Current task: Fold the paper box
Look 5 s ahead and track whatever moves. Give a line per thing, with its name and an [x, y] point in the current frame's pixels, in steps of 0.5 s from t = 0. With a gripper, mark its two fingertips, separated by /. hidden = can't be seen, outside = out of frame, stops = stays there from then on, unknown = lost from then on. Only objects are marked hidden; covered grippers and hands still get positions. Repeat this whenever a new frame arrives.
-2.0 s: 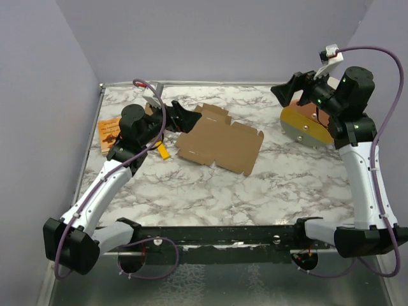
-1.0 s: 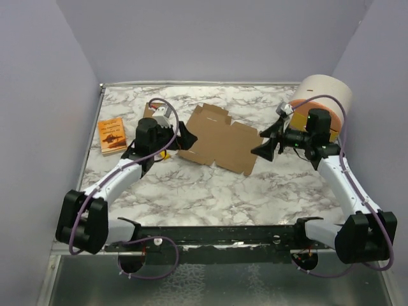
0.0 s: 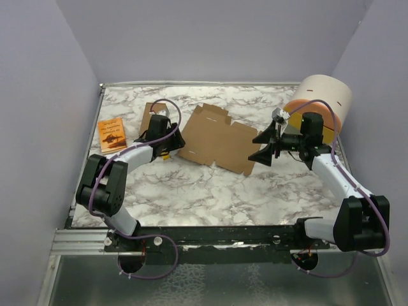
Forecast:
flat brown cardboard box blank: [219, 140] [219, 140] [219, 140] [219, 133] [221, 133] [223, 136] [226, 138] [233, 128] [233, 123] [228, 117] [211, 129]
robot's left gripper: [173, 145]/[183, 142] [176, 147]/[179, 146] [179, 147]/[179, 147] [179, 149]/[179, 149] [187, 147]/[187, 147] [186, 145]/[186, 145] [186, 143]/[186, 143] [189, 127]/[189, 127] [193, 122]/[193, 122] [180, 107]/[180, 107] [175, 111]/[175, 111]
robot's right gripper: [249, 157]/[252, 141] [249, 156]/[252, 140] [248, 157]/[251, 142] [248, 154]/[250, 139] [258, 146]/[264, 134] [263, 151]/[269, 143] [262, 154]/[267, 148] [269, 142]/[276, 121] [269, 147]/[277, 126] [268, 150]/[276, 129] [267, 150]/[273, 127]

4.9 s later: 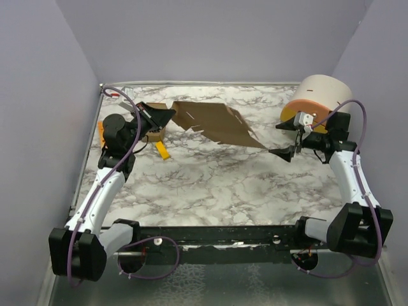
flat brown cardboard box blank: [216, 123] [187, 154] [194, 146] [201, 135] [199, 126] [198, 116] [199, 114] [209, 110] [213, 131] [213, 140] [213, 140]
robot's left gripper: [174, 110]/[174, 110] [174, 113]/[174, 113] [172, 107]/[172, 107] [177, 93]/[177, 93] [182, 83]/[182, 83] [180, 84]/[180, 84] [176, 83]/[176, 83] [154, 113]/[169, 109] [165, 103]/[186, 121] [197, 113]/[203, 134] [201, 123]/[201, 123]
robot's right gripper: [269, 150]/[276, 126] [258, 158]/[258, 135] [243, 166]/[242, 146] [236, 171]/[234, 150] [215, 169]/[219, 146] [205, 160]/[219, 143] [217, 143]/[218, 142] [239, 127]/[240, 126] [240, 145]/[240, 143] [241, 149]/[241, 148] [242, 151]/[242, 145]

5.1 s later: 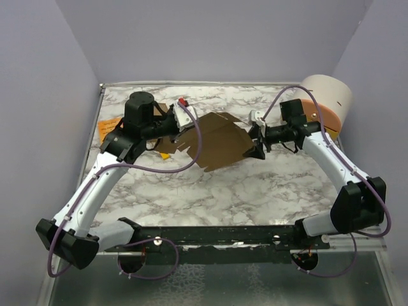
flat brown cardboard box blank: [212, 140] [183, 126] [193, 118] [203, 110] [213, 102] [210, 100] [211, 101] [212, 102] [212, 103] [216, 104] [222, 110]
robot's left gripper: [197, 124]/[197, 124] [166, 123]/[166, 123] [167, 115]/[167, 115] [163, 116]/[163, 116] [172, 119]/[172, 119] [170, 120]/[170, 120] [171, 120]/[171, 120] [172, 120]/[172, 120] [171, 121]/[171, 121] [164, 120]/[172, 128] [161, 125]/[178, 129]
robot's right gripper: [243, 154]/[244, 139] [257, 151]/[259, 133] [254, 152]/[254, 142] [256, 143]/[255, 131] [255, 131]/[252, 122] [260, 126]/[256, 117] [262, 111]/[258, 105] [262, 108]/[259, 103] [261, 108]/[260, 106] [270, 108]/[270, 107] [269, 121]/[269, 120]

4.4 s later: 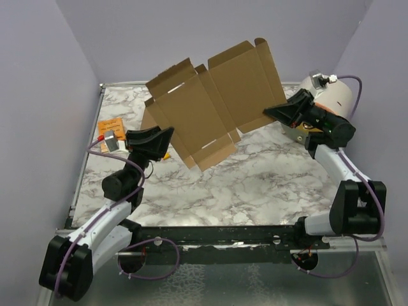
flat brown cardboard box blank: [215, 103] [221, 109] [228, 115] [234, 122] stops
robot's left gripper: [169, 121]/[171, 126] [160, 118]/[177, 123] [157, 131]/[169, 135] [159, 131]/[160, 129] [167, 132]/[167, 130] [170, 127]/[170, 125] [177, 128]/[178, 127] [179, 130]/[179, 129] [183, 131]/[184, 131] stops
robot's right gripper: [265, 109]/[264, 108] [270, 118]/[270, 117] [272, 126]/[272, 125] [275, 124]/[275, 123] stops

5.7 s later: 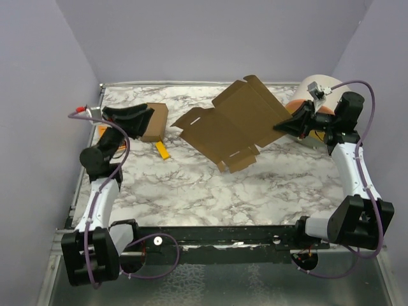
flat brown cardboard box blank: [233, 124] [225, 136] [221, 145] [221, 148] [221, 150] [221, 151] [221, 150] [221, 149] [222, 147] [223, 144] [224, 126]
robot's left gripper: [146, 103]/[152, 107] [162, 99]/[169, 107] [185, 120]/[188, 134] [190, 130]/[191, 144] [194, 133]/[194, 147] [195, 137]/[195, 150] [199, 141]/[198, 153] [199, 144]/[199, 147] [199, 143]/[199, 144] [193, 128]/[194, 135] [155, 121]/[168, 128]
robot's right gripper: [274, 126]/[274, 125] [258, 130]/[258, 129] [259, 139]/[259, 137] [259, 140]/[259, 139] [259, 141]/[259, 140] [259, 142]/[259, 140] [259, 141]/[259, 140] [259, 140]/[259, 139] [259, 140]/[259, 138] [259, 139]/[259, 138] [261, 126]/[261, 125]

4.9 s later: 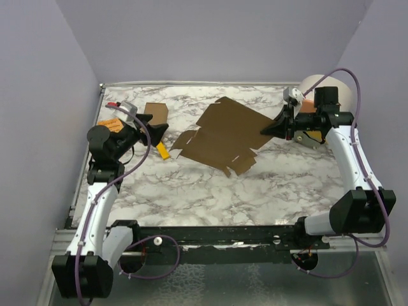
flat brown cardboard box blank: [224, 136] [225, 81] [229, 66] [231, 62] [232, 60] stops
robot's left gripper: [154, 115]/[168, 123] [175, 138]/[183, 146] [195, 133]/[205, 147] [208, 127]/[219, 140] [205, 124]/[215, 136] [203, 120]/[213, 131] [200, 119]/[210, 130] [197, 117]/[207, 127] [194, 115]/[202, 122] [196, 112]/[202, 117] [198, 113]/[198, 114]
robot's right gripper: [261, 131]/[261, 130] [271, 88]/[271, 87] [280, 72]/[280, 71] [287, 68]/[287, 67] stops

